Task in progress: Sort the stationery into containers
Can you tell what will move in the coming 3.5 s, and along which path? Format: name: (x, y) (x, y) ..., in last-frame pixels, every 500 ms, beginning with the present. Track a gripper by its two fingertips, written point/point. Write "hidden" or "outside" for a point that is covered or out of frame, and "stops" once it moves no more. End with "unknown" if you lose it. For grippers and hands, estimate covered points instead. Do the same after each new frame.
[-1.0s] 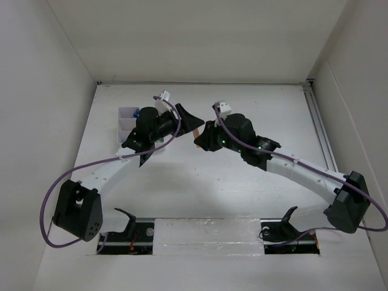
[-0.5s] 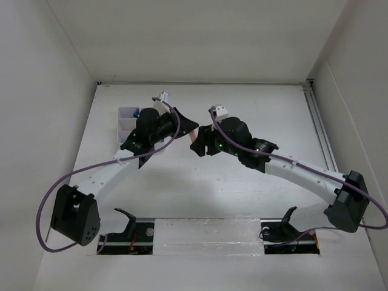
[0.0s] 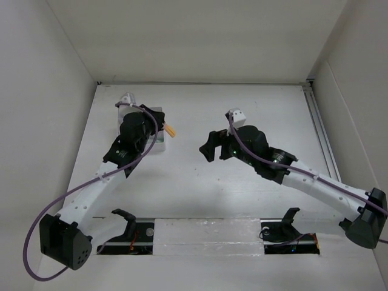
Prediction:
orange highlighter: (166, 127) hidden hidden hidden hidden hidden (152, 137) (152, 137)
robot's left gripper: (159, 114)/(162, 113) (130, 124)/(132, 122) (131, 127)/(133, 125) (136, 126)/(137, 124) (136, 127)/(139, 123) (134, 129)/(142, 119) (117, 123)/(129, 102) (91, 145)/(109, 128)
robot's right gripper: (201, 148)/(219, 142) (213, 159)/(231, 152) (221, 163)/(238, 155) (221, 165)/(238, 157) (221, 166)/(238, 158) (221, 167)/(238, 158) (223, 160)/(240, 152) (266, 140)/(287, 139)

